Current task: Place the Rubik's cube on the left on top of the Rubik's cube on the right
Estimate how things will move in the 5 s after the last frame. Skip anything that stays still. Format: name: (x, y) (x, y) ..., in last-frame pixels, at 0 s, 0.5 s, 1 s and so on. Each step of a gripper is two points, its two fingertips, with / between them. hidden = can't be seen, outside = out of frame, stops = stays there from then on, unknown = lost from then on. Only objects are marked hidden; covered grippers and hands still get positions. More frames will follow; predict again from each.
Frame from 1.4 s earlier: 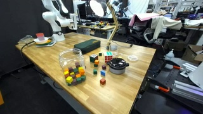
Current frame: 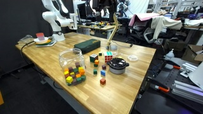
gripper: (110, 22)/(100, 22) (108, 22)/(98, 22) (102, 30)/(89, 32) (100, 32)/(87, 33) (100, 33)/(88, 34) (100, 38)/(88, 38) (100, 38)/(88, 38) (101, 48)/(91, 47) (100, 55)/(91, 54) (99, 56)/(91, 55) (98, 57)/(91, 56)

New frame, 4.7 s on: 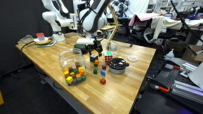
black-edged Rubik's cube: (94, 58) (94, 58) (94, 57) (96, 50) (102, 46) (106, 48) (107, 49) stops
gripper: (100, 56)/(91, 55) (98, 57)/(91, 57) (95, 58)/(93, 57) (96, 48)/(94, 48) (103, 45)/(101, 45) (108, 47)/(105, 47) (110, 49)/(107, 50) (109, 50)/(107, 50) (109, 49)/(107, 50) (109, 49)/(107, 49) (111, 49)/(105, 50)

